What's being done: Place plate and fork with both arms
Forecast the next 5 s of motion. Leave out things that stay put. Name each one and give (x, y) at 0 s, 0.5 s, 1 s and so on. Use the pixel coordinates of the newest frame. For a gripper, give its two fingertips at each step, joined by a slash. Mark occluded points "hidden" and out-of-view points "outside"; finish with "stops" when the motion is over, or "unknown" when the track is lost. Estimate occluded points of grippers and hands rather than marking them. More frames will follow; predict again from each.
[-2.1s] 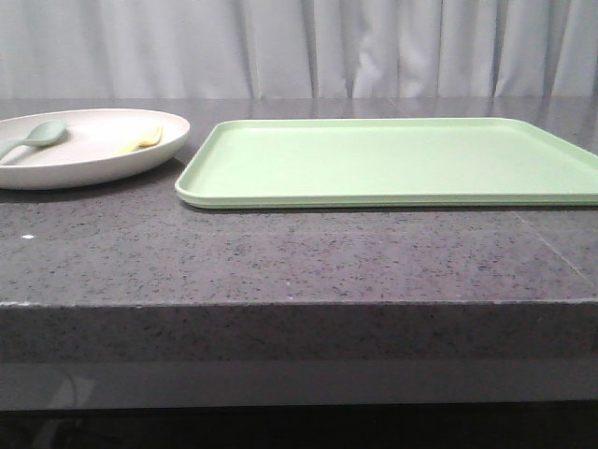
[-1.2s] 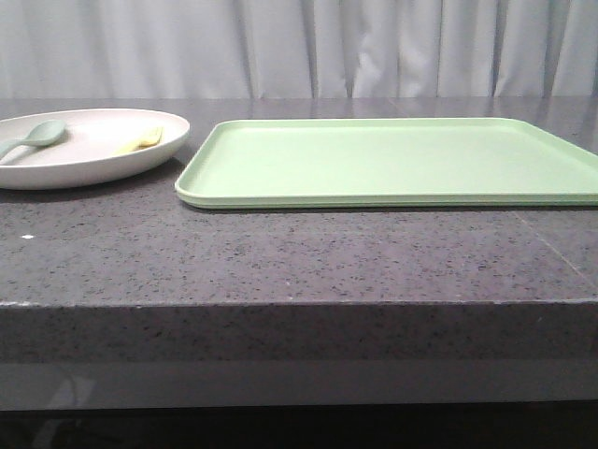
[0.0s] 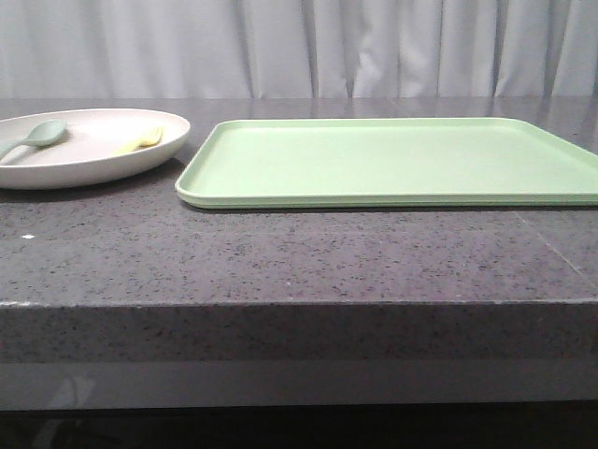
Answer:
pale pink plate: (71, 149) (71, 149) (71, 149) (71, 149) (71, 149) (71, 149) (71, 149) (71, 149) (71, 149) (72, 144) (89, 110)
yellow plastic fork: (134, 144) (134, 144) (134, 144) (134, 144) (134, 144) (134, 144) (134, 144) (134, 144) (134, 144) (136, 138) (155, 102)
gray-green plastic spoon: (26, 141) (26, 141) (26, 141) (26, 141) (26, 141) (26, 141) (26, 141) (26, 141) (26, 141) (27, 138) (45, 108)

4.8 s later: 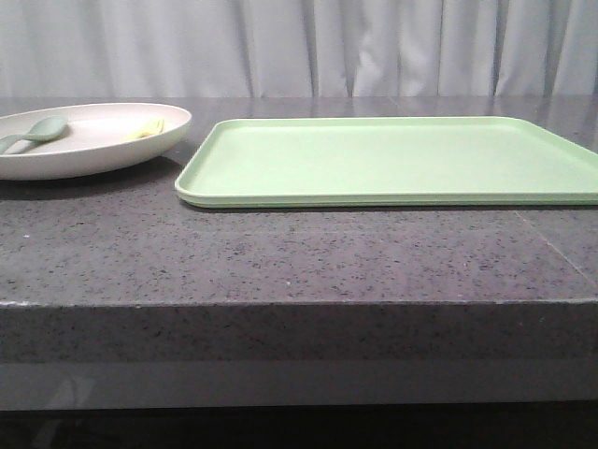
pale pink plate: (73, 141) (113, 64) (262, 59) (354, 105) (376, 141) stops
yellow plastic fork: (137, 135) (181, 53) (318, 54) (403, 105) (423, 142) stops
gray-green plastic spoon: (28, 137) (71, 65) (207, 59) (292, 102) (313, 135) stops
robot's left gripper: outside (6, 84)/(9, 82) (164, 78)/(166, 77) (265, 117)/(267, 116) (271, 153)/(275, 151) (253, 143)/(277, 130) outside outside outside stops

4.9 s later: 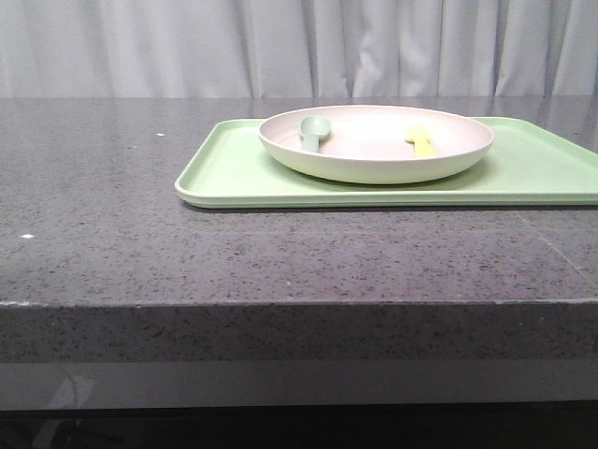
yellow plastic fork: (422, 146) (422, 146) (422, 146) (422, 146) (422, 146) (422, 146) (422, 146) (423, 145) (422, 145) (417, 146) (483, 108)
robot's right gripper: outside outside outside (447, 38)/(482, 39) (437, 87)/(472, 88) (427, 116)/(461, 118) (415, 125)/(447, 128) (415, 128)/(447, 131) (415, 142)/(447, 145) (420, 142)/(436, 144) (448, 86)/(465, 87)

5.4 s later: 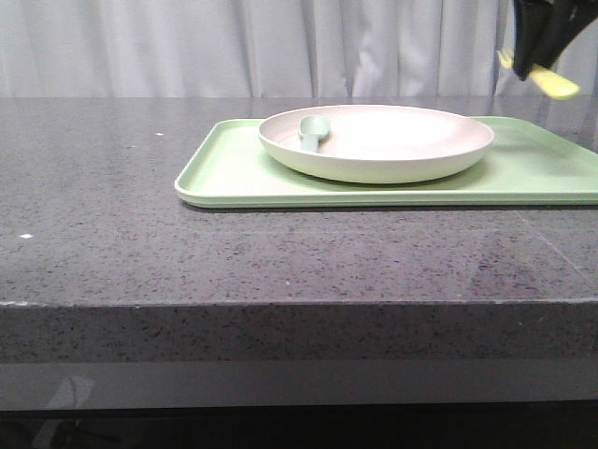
yellow plastic fork: (540, 76) (533, 127) (534, 146) (542, 153) stops
robot's right gripper: (538, 67)/(556, 69) (529, 123)/(546, 124) (520, 136)/(549, 138) (521, 117)/(554, 118) outside outside outside outside outside stops

